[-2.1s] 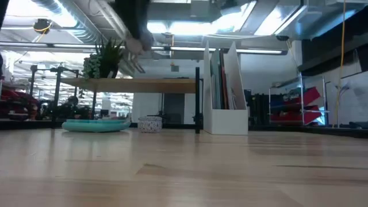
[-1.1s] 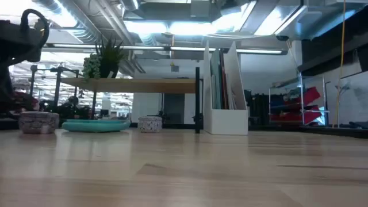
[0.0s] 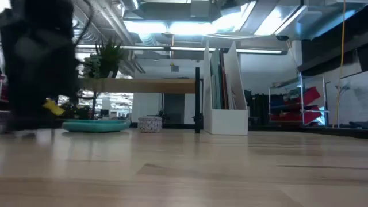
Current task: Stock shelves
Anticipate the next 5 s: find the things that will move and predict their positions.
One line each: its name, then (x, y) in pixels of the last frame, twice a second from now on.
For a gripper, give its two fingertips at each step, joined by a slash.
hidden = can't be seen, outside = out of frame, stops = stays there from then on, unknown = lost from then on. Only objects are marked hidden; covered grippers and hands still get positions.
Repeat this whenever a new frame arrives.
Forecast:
patterned ceramic jar: (150, 124) (150, 124) (151, 124) (152, 124) (155, 126) (158, 126) (164, 127) (181, 128) (246, 126) (331, 129) (360, 127)
left gripper: (14, 129)/(36, 128) (65, 126)/(80, 124) (115, 122)/(125, 120) (151, 118)/(156, 116) (126, 109)/(134, 109) (120, 113)/(127, 113) (144, 131)/(148, 128) (173, 139)/(177, 135) (241, 139)/(244, 133) (342, 142)/(343, 134) (367, 152)/(367, 140)

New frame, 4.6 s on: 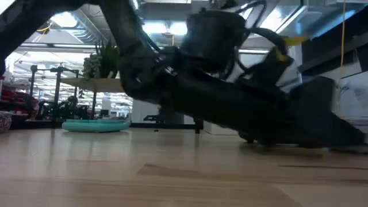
patterned ceramic jar: (349, 131) (362, 126) (362, 133) stops
teal compartment tray: (96, 125) (96, 125) (96, 125) (96, 125) (96, 125) (98, 126) (83, 129) (56, 137) (55, 138) (55, 138) (45, 138)
left gripper: (364, 143)/(365, 135) (367, 154)/(367, 141) (201, 56)/(204, 52) (98, 29)/(102, 27) (91, 84)/(96, 83) (98, 119)/(104, 118) (86, 126)/(94, 125) (64, 130)/(75, 128) (91, 103)/(95, 101) (94, 118)/(98, 117) (80, 128)/(90, 127)
right gripper: outside outside outside outside outside outside outside (231, 20)/(237, 25) (197, 53)/(216, 70) (193, 81)/(199, 87) (121, 122)/(144, 129)

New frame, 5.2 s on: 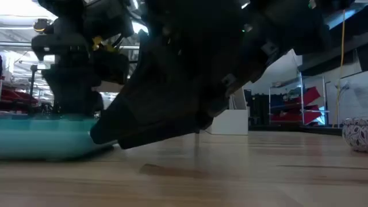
teal compartment tray: (41, 138) (28, 136) (14, 133) (3, 129) (1, 116) hidden hidden hidden hidden (4, 99) (3, 117)
left gripper: (75, 132)/(86, 131) outside outside outside outside outside outside (0, 95)/(0, 85) (0, 93)/(7, 91) (11, 95)/(26, 100) (7, 96)/(28, 104)
right gripper: (93, 138)/(122, 145) (60, 159)/(78, 161) (26, 179)/(35, 177) (0, 192)/(7, 186) (0, 174)/(40, 166) (36, 142)/(83, 137) (96, 101)/(133, 102) (156, 60)/(182, 66) (179, 43)/(202, 52) stops

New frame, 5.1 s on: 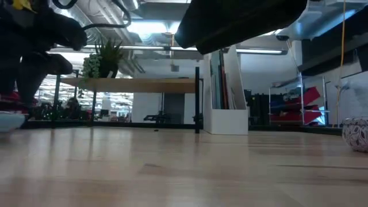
succulent plant in black pot: (104, 63) (104, 63) (104, 63) (104, 63) (104, 63) (104, 63) (110, 63) (128, 62) (139, 62) (137, 62) (135, 61)
left gripper: (5, 96)/(27, 105) (67, 41)/(71, 40) (86, 14)/(90, 13) (85, 24)/(89, 23) (85, 35)/(89, 34) (81, 50)/(85, 49) (78, 75)/(81, 74) (105, 77)/(110, 75) (124, 77)/(129, 75) (122, 77)/(127, 75) (119, 76)/(124, 74)
right gripper: (178, 44)/(200, 52) (180, 45)/(201, 53) outside outside outside (135, 56)/(140, 58) (137, 60)/(142, 62) (142, 69)/(146, 71) (144, 75)/(148, 78) (140, 75)/(145, 78) (137, 75)/(142, 77)

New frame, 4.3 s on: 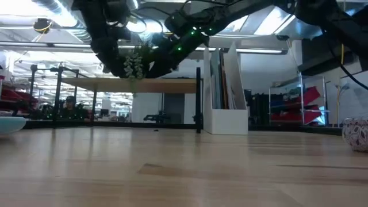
succulent plant in black pot: (138, 62) (136, 62) (134, 61) (137, 57) (137, 47) (129, 40) (127, 58) (194, 95) (329, 126) (366, 162) (365, 179)
left gripper: (123, 78)/(128, 75) (120, 77)/(125, 75) (117, 76)/(122, 74) (122, 73)/(127, 71) (123, 65)/(128, 63) (111, 62)/(117, 59) (96, 87)/(104, 83) (165, 124)/(173, 119) (334, 143)/(336, 132) (357, 130)/(367, 118) (301, 93)/(321, 85)
right gripper: (141, 75)/(147, 78) (138, 75)/(143, 77) (135, 75)/(140, 77) (136, 72)/(141, 74) (135, 64)/(141, 66) (129, 63)/(136, 66) (132, 91)/(142, 95) (147, 122)/(160, 126) outside outside outside

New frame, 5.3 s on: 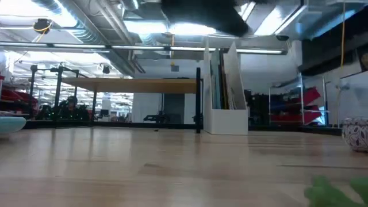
thin orange-backed book: (224, 89) (224, 89) (224, 89) (224, 89) (226, 85) (225, 61) (223, 44) (230, 64) (236, 84) (234, 112) (229, 141)
left gripper: (241, 36)/(250, 30) outside outside (103, 8)/(108, 4) (103, 6)/(108, 2) (103, 6)/(108, 2) outside outside outside outside outside
right gripper: outside outside (233, 33)/(236, 36) (220, 54)/(223, 56) (219, 53)/(223, 53) (215, 27)/(219, 27) (209, 3)/(213, 3) (207, 10)/(211, 12) (205, 17)/(210, 20) (171, 38)/(182, 47) (128, 63)/(149, 78)

